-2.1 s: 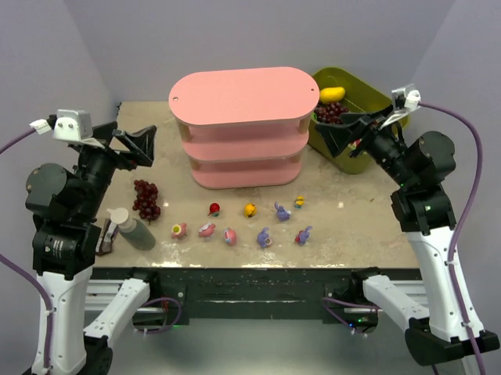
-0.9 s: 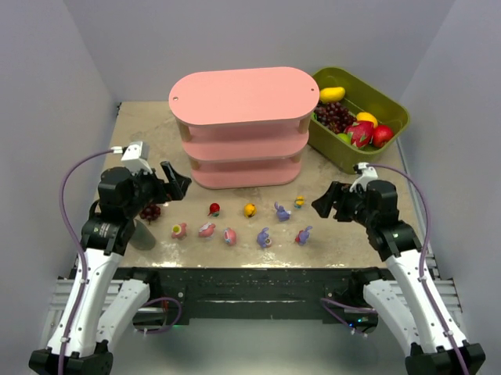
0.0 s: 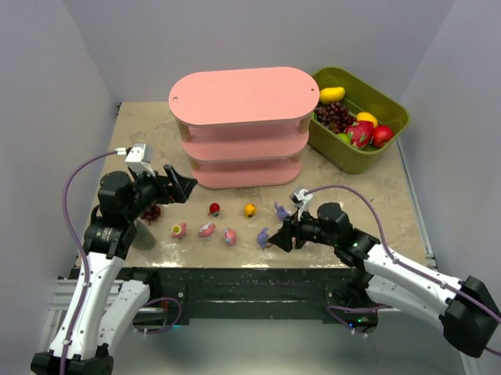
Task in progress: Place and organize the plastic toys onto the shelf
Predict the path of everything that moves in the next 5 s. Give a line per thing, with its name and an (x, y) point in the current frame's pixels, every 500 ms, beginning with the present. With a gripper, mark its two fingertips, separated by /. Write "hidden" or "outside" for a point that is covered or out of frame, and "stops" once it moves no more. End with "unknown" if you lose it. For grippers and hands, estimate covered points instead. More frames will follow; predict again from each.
purple bunny toy with cake: (264, 238) (264, 238) (264, 238) (264, 238) (264, 238) (264, 238) (263, 234) (263, 219) hidden hidden hidden
robot's left gripper: (172, 179)/(195, 180) (171, 178)/(195, 180) (171, 178)/(195, 180) (171, 177)/(195, 180) (172, 176)/(195, 180) (171, 176)/(195, 180) (170, 176)/(194, 181) (165, 184)/(190, 186) (157, 186)/(183, 185) (159, 190)/(184, 188) (161, 191)/(185, 188)
robot's right gripper: (269, 240)/(277, 232) (263, 244)/(272, 236) (260, 245)/(272, 235) (257, 239)/(274, 227) (253, 249)/(270, 237) (255, 244)/(270, 235) (258, 243)/(269, 237) (255, 223)/(267, 218) (264, 179)/(279, 178) (285, 163)/(300, 164) (289, 111)/(306, 114)

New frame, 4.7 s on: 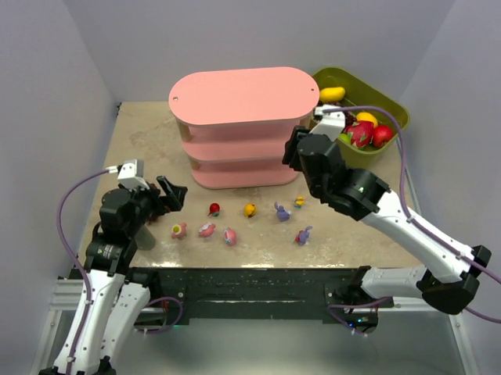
robot's left gripper: (160, 190)/(185, 188) (161, 191)/(186, 188) (162, 192)/(186, 189) (162, 193)/(187, 189) (162, 193)/(187, 189) (162, 193)/(186, 189) (169, 192)/(192, 191) (195, 194)/(213, 197) (236, 209)/(253, 211) (265, 209)/(282, 208) (277, 208)/(295, 206)
robot's right gripper: (289, 143)/(305, 145) (278, 104)/(295, 107) (283, 96)/(300, 99) (279, 95)/(297, 99) (271, 94)/(300, 99) (277, 89)/(312, 93) (296, 135)/(328, 134) (289, 197)/(309, 194) (290, 194)/(309, 195) (306, 190)/(327, 196) (311, 191)/(333, 197)

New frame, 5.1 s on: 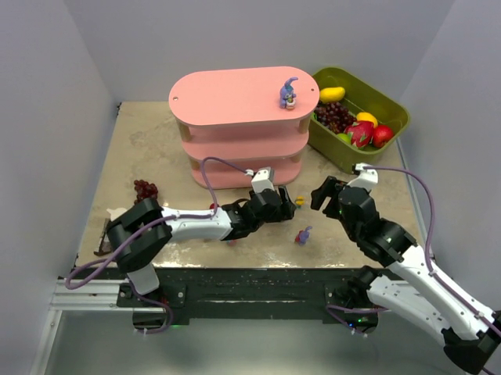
purple and white bunny toy: hidden hidden hidden hidden (284, 211) (280, 205) (271, 207) stops
robot's left gripper: (276, 207)/(294, 206) (271, 207)/(286, 206) (275, 207)/(281, 207) (276, 206)/(278, 206) (280, 199)/(282, 199) (275, 195)/(277, 195) (267, 199)/(269, 200) (264, 200)/(266, 201) (266, 206)/(268, 207) (265, 207)/(267, 208) (248, 192)/(269, 205)
robot's right gripper: (313, 192)/(335, 197) (314, 194)/(337, 199) (314, 195)/(337, 200) (314, 196)/(337, 201) (289, 208)/(309, 201) (278, 219)/(292, 203) (263, 229)/(277, 210) (267, 218)/(283, 200) (259, 224)/(274, 203) (263, 214)/(267, 210) (260, 215)/(267, 207)

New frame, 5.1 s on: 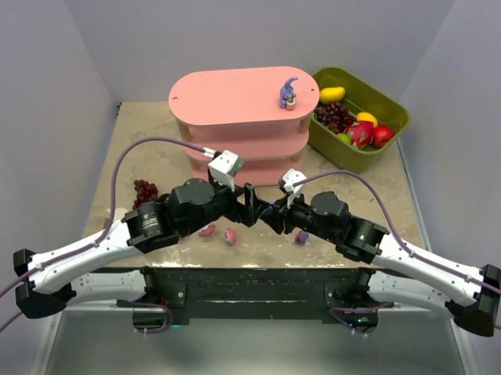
purple and white bunny toy: (270, 210) (267, 166) (252, 110) (238, 99) (249, 93) stops
robot's left gripper: (244, 190)/(267, 202) (193, 196)/(219, 200) (175, 208)/(202, 210) (171, 213)/(197, 214) stops
robot's right gripper: (260, 214)/(267, 207) (256, 167)/(266, 162) (244, 109)/(255, 107) (231, 98)/(242, 98) (241, 91)/(252, 91) (240, 90)/(252, 91) (235, 89)/(255, 91) (237, 88)/(259, 90) (239, 85)/(261, 87) (261, 85)/(284, 83) (285, 93)/(311, 83)

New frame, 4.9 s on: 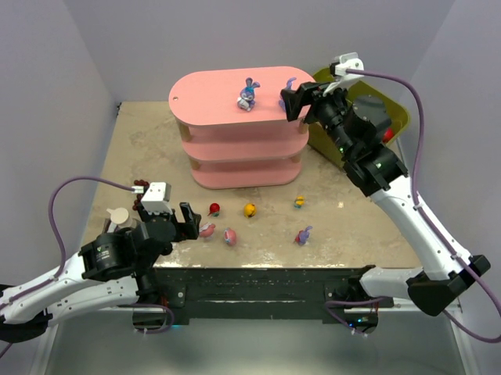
robot's right gripper: (283, 90)/(309, 83) (279, 104)/(300, 86) (279, 106)/(297, 90) (280, 110)/(293, 93) (279, 107)/(288, 95) (279, 101)/(288, 92) (291, 97)/(302, 92) (280, 99)/(294, 96) (278, 97)/(293, 95) (279, 97)/(295, 95) (271, 98)/(297, 93)

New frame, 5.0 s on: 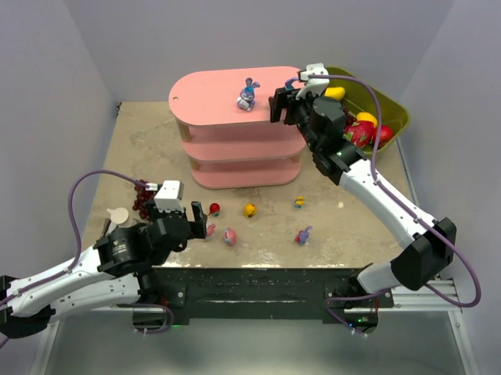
purple and red bunny toy: (303, 235) (303, 235) (303, 235) (303, 235) (303, 235) hidden hidden (303, 236) (292, 222) (259, 196) (247, 195)
robot's left gripper: (176, 214)/(205, 215) (177, 213)/(207, 215) (217, 207)/(243, 216) (286, 225)/(302, 243) (302, 223)/(315, 237) (304, 222)/(315, 233) (306, 223)/(314, 231) (307, 226)/(309, 228) (298, 216)/(299, 217) (260, 185)/(261, 186) (246, 184)/(247, 185)
robot's right gripper: (270, 98)/(297, 93) (277, 97)/(306, 89) (315, 135)/(343, 135) (331, 166)/(357, 171) (332, 169)/(359, 174) (336, 170)/(363, 176) (337, 171)/(364, 177) (339, 171)/(365, 177) (323, 176)/(349, 176) (283, 193)/(299, 177) (245, 217)/(259, 191)

